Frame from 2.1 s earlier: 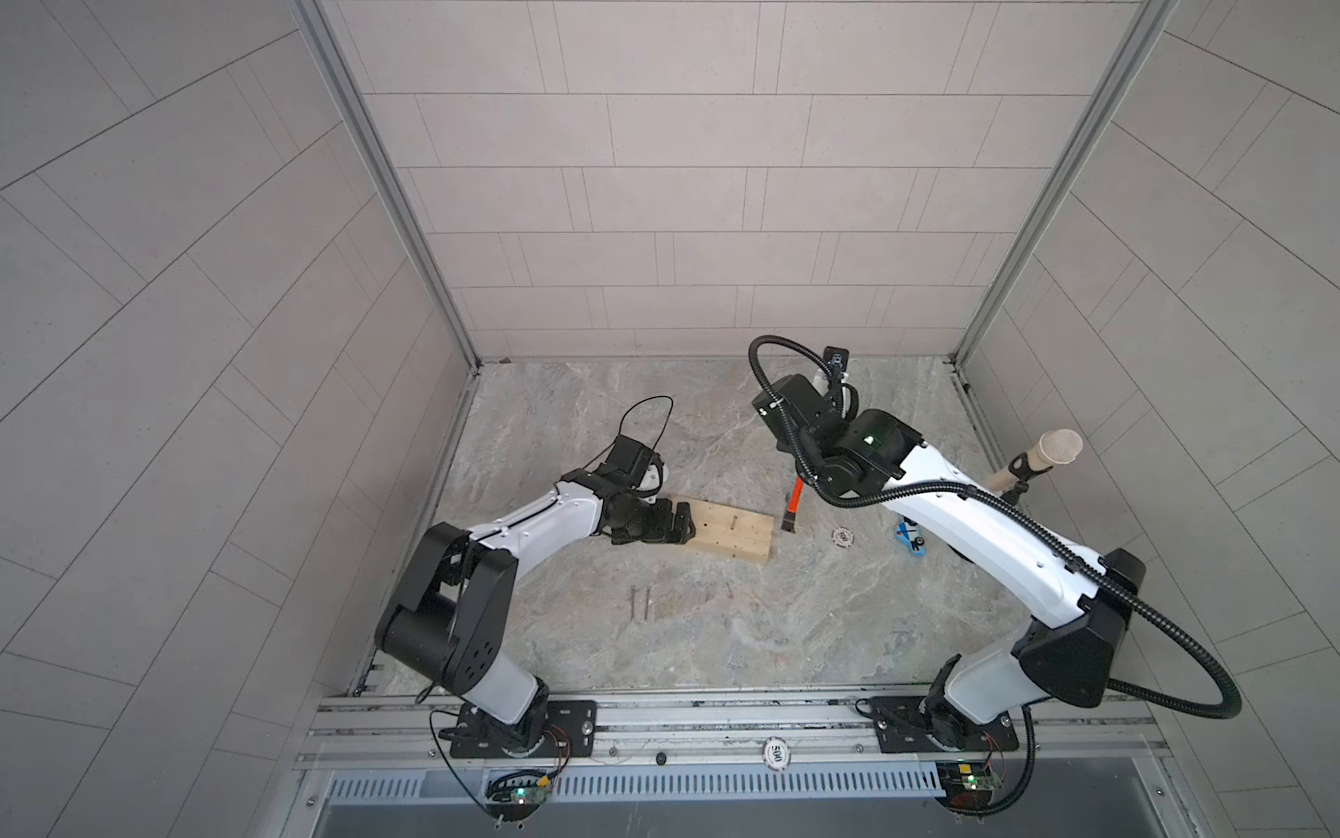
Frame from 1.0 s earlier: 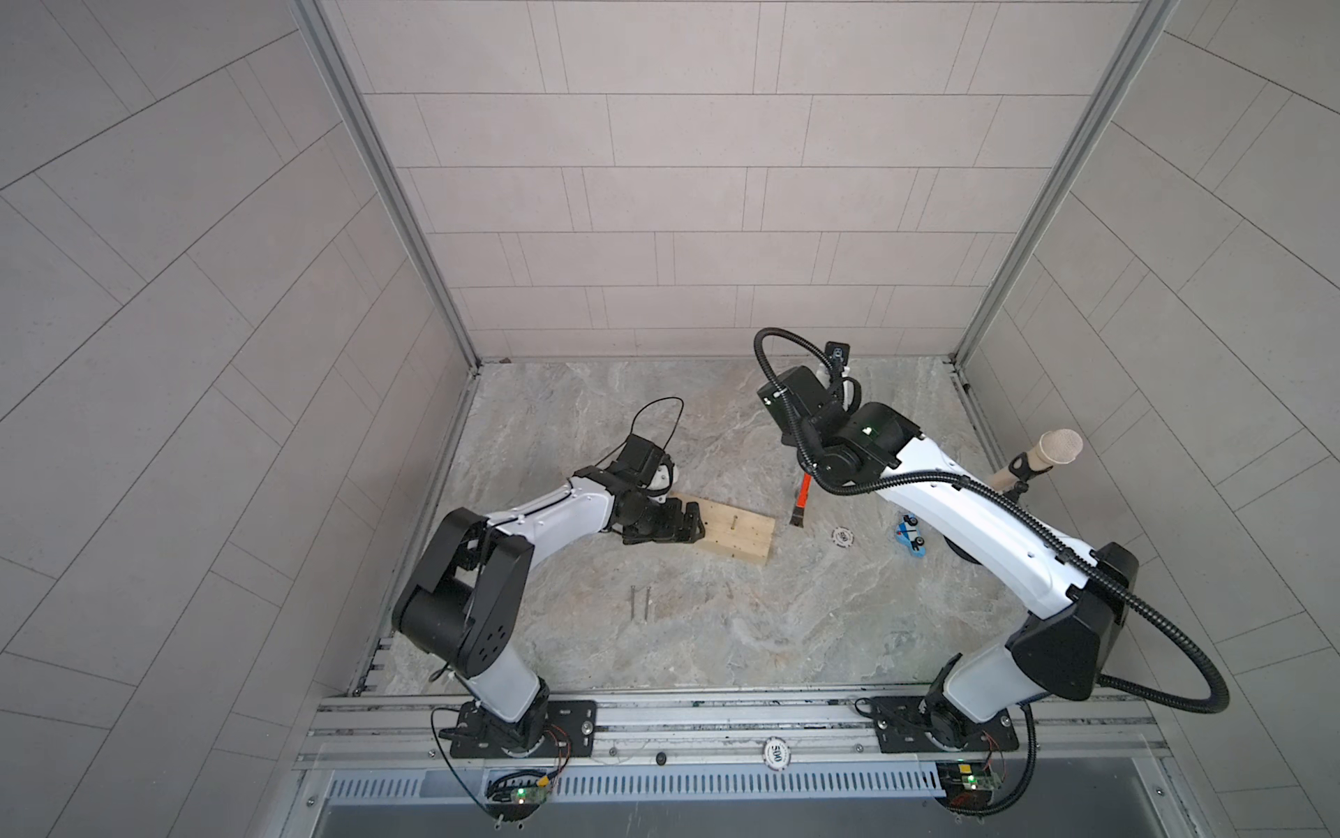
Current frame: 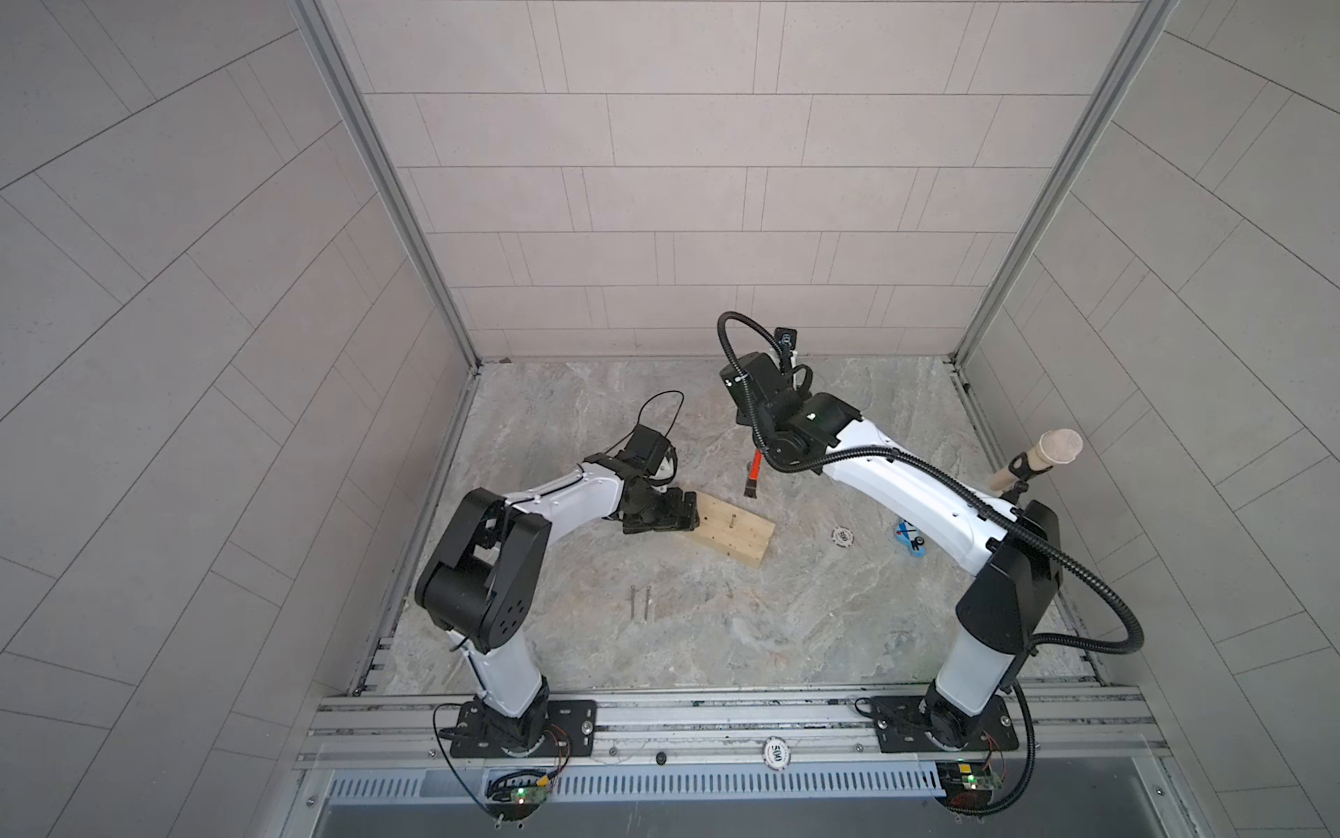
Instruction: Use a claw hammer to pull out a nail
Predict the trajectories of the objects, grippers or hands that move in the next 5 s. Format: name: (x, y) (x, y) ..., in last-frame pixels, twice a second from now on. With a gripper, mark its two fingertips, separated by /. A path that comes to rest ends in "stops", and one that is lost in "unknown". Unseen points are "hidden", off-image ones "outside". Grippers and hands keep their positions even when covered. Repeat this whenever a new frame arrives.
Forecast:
right gripper: (756, 417)/(773, 419) (733, 436)/(750, 438) (731, 444)/(748, 446) (729, 453)/(745, 455) (729, 453)/(745, 455) (731, 446)/(747, 448) (740, 440)/(757, 443) (749, 435)/(766, 437) (759, 429)/(776, 433) (769, 422)/(786, 426) (774, 414)/(790, 418)

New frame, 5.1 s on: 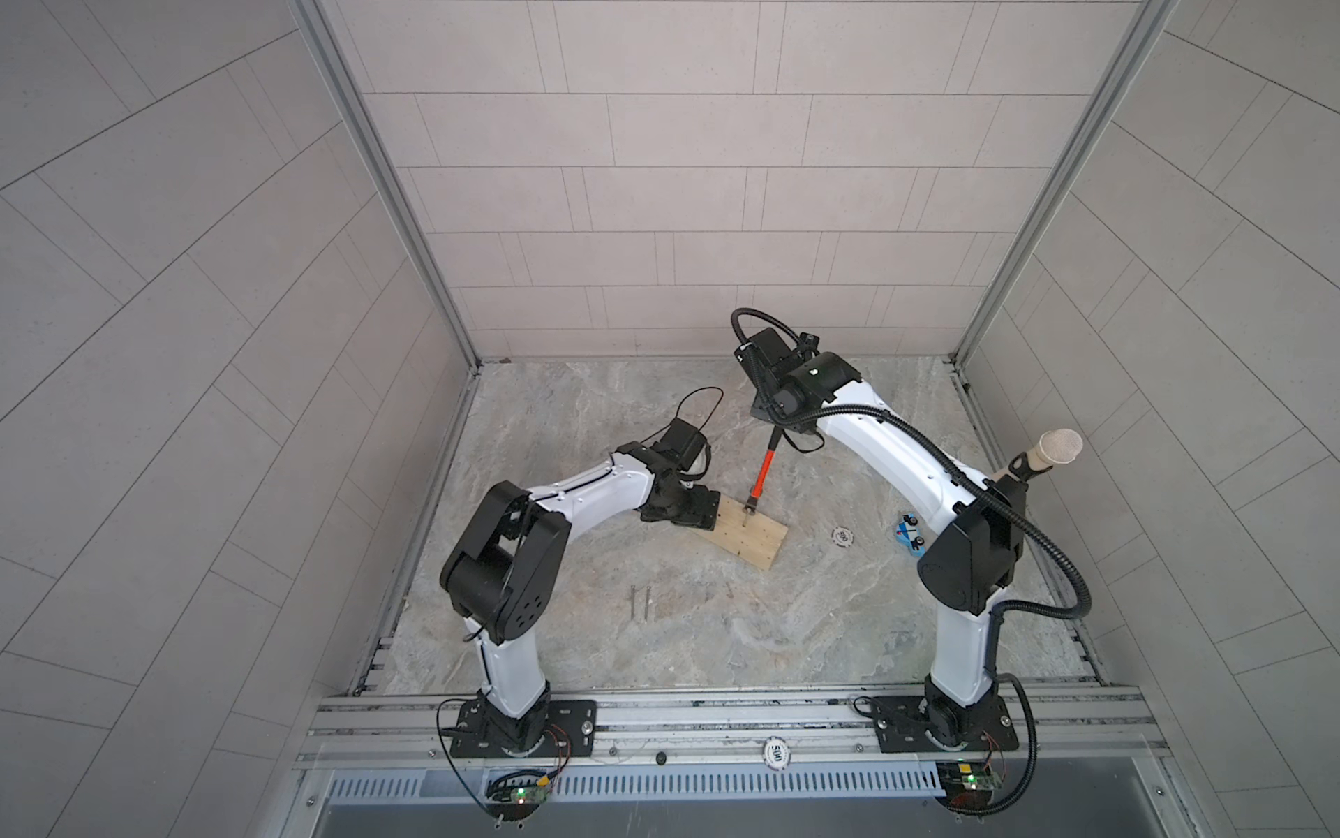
red and black claw hammer: (768, 450) (786, 444) (794, 439) (798, 436) (797, 434) (791, 426) (782, 408) (754, 417) (736, 417) stops
wooden block: (737, 528) (753, 521) stops
metal nail: (747, 515) (765, 507) (773, 502) (773, 498) (771, 494) (764, 483) (756, 469) (732, 479) (717, 481) stops
left gripper: (720, 492)/(712, 530) (740, 494)/(732, 529) (747, 491)/(740, 527) (747, 486)/(741, 524) (748, 488)/(741, 526) (750, 498)/(739, 533) (750, 486)/(737, 520) (737, 480)/(724, 513) (734, 490)/(719, 518) (724, 489)/(716, 503) (721, 487)/(716, 496)
right gripper: (775, 413)/(791, 417) (791, 406)/(808, 411) (801, 399)/(818, 406) (806, 396)/(823, 402) (805, 392)/(822, 399) (802, 384)/(818, 391) (796, 368)/(813, 374) (763, 377)/(780, 383) (745, 377)/(762, 383) stops

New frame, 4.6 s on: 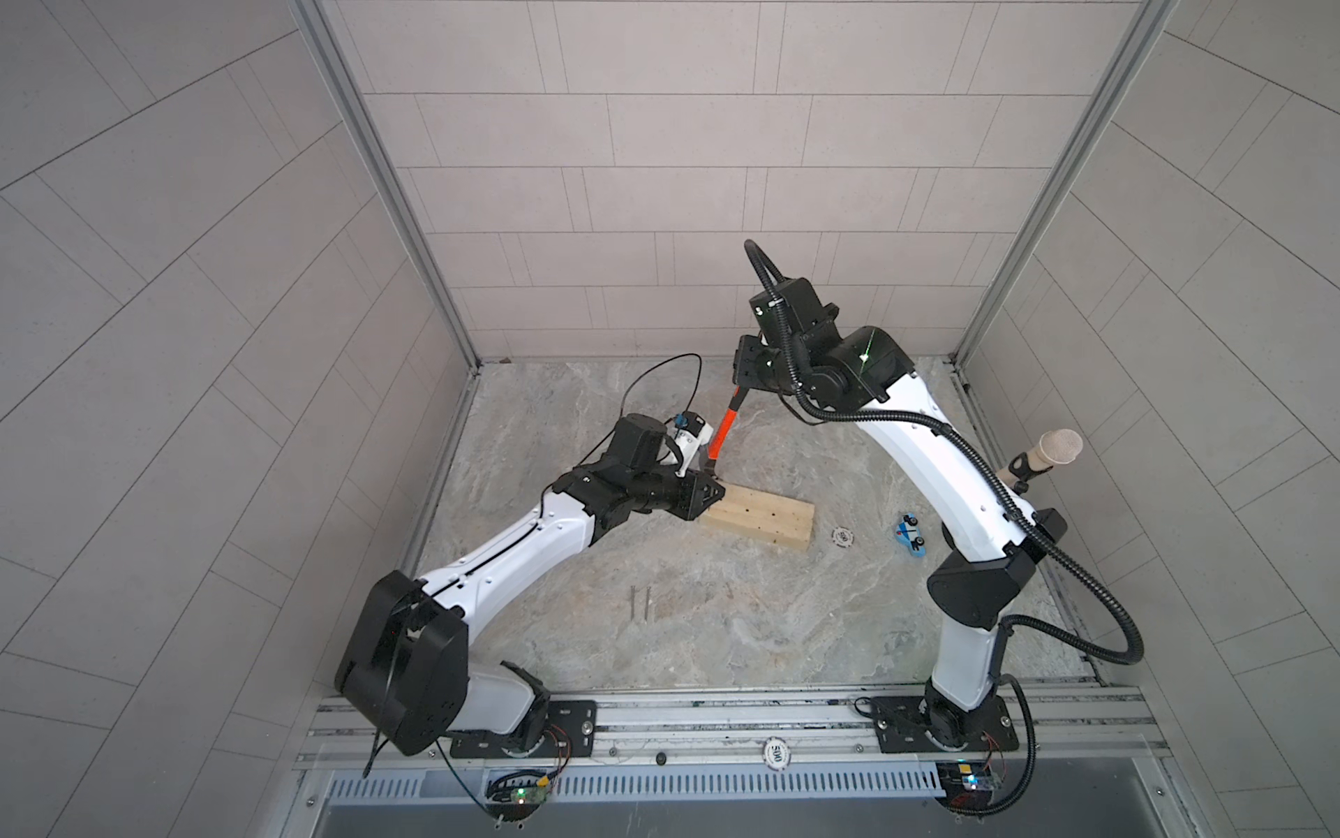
red and black claw hammer: (727, 419) (728, 421) (738, 424) (750, 429) (762, 433) (775, 434) stops
metal nail: (708, 482) (709, 484) (710, 486) (711, 488) (712, 490) (695, 518) (670, 570) (660, 590) stops
left gripper: (722, 488)/(716, 499) (721, 486)/(716, 495) (719, 487)/(716, 494) (718, 487)/(715, 494) (716, 488)/(714, 494) (698, 515)/(696, 522) (672, 566)/(670, 574) (662, 588)/(660, 595) (661, 589)/(657, 598) (679, 562)/(670, 583) (689, 491)/(683, 528)
right gripper: (735, 379)/(752, 385) (735, 381)/(752, 387) (736, 377)/(762, 385) (737, 372)/(775, 381) (739, 368)/(789, 378) (750, 371)/(800, 381) (771, 385)/(815, 395) (777, 402)/(817, 412) (773, 415)/(811, 425) (769, 417)/(807, 428) (781, 406)/(819, 419)

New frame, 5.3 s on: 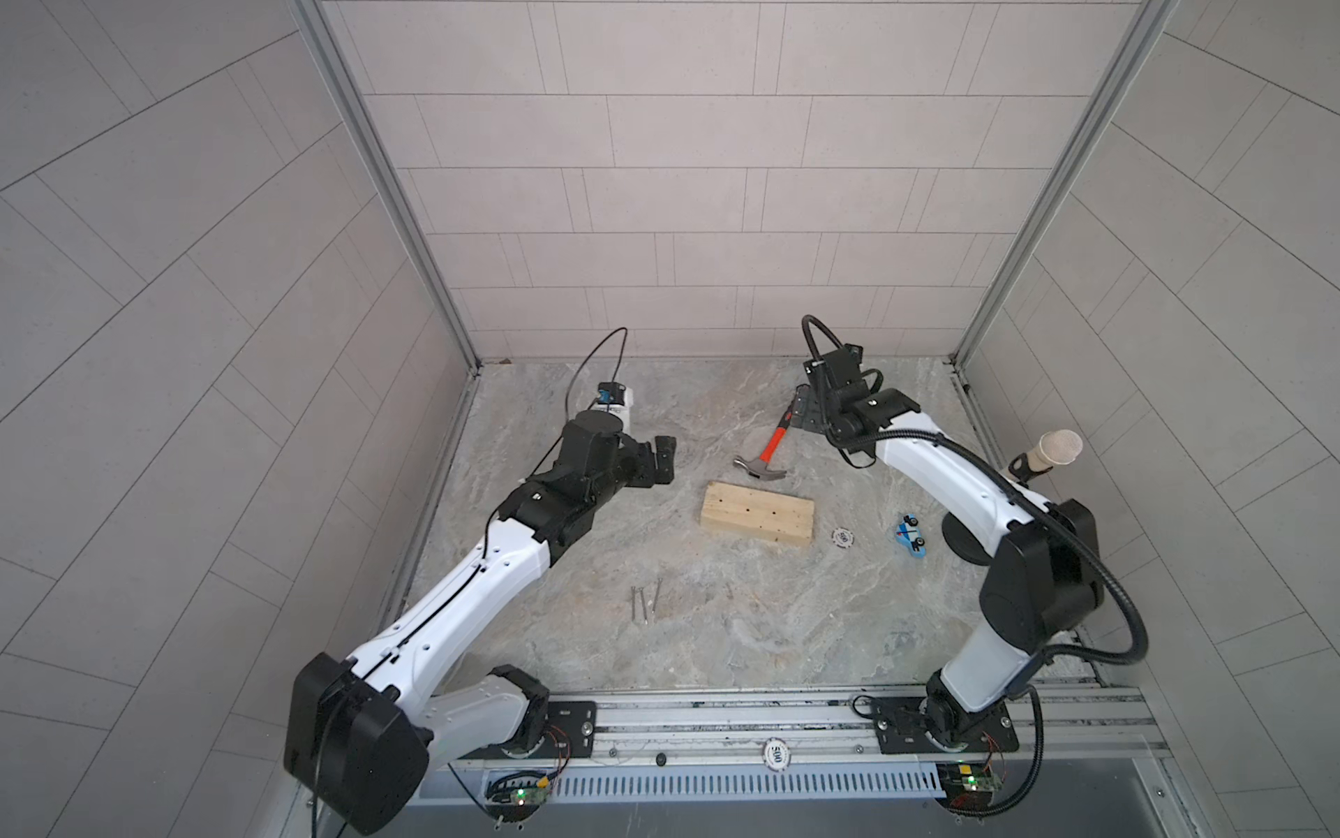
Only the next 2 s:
left gripper: (670, 438)/(668, 480) (540, 452)/(587, 449) (494, 480)/(567, 471) (500, 476)/(574, 467) (507, 469)/(580, 463)
right gripper: (796, 398)/(835, 413) (863, 449)/(922, 456) (917, 486)/(978, 492) (890, 465)/(953, 473) (869, 473)/(946, 482)

